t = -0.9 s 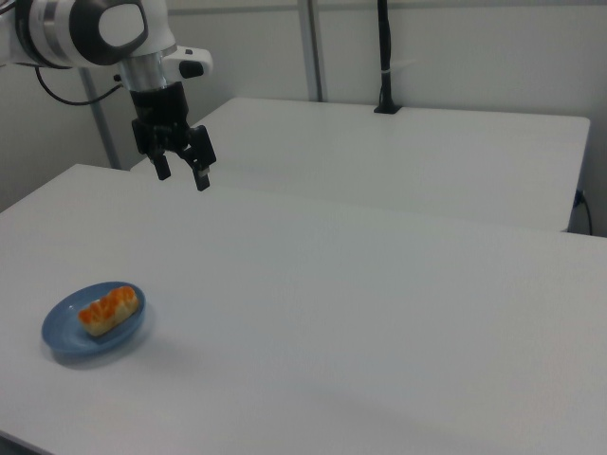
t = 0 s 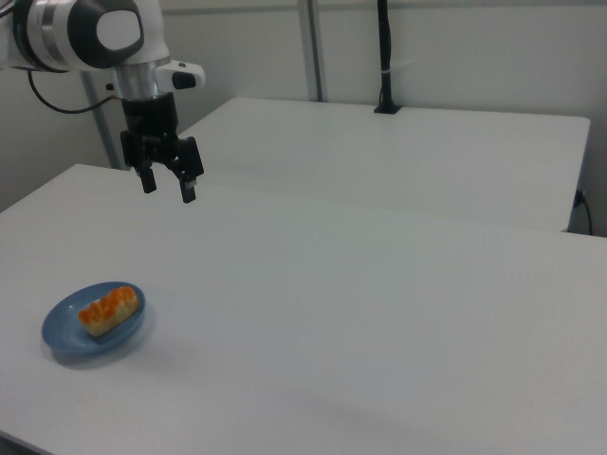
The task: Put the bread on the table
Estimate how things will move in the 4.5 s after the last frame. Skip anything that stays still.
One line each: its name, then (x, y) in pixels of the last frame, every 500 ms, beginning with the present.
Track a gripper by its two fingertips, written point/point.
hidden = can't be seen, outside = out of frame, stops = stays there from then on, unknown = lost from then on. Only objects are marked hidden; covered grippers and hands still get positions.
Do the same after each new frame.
bread roll with orange top: (109, 311) (109, 311) (109, 311) (109, 311) (111, 297) (113, 284) (158, 283) (210, 284) (239, 284) (239, 284)
gripper: (189, 201)/(154, 192) (181, 213)/(144, 205) (146, 256)/(113, 248) (114, 292)/(86, 281) (116, 313)/(91, 303) (111, 295)/(104, 293) (193, 248)/(183, 246) (232, 285)/(218, 282) (235, 248)/(201, 242) (188, 201)/(152, 194)

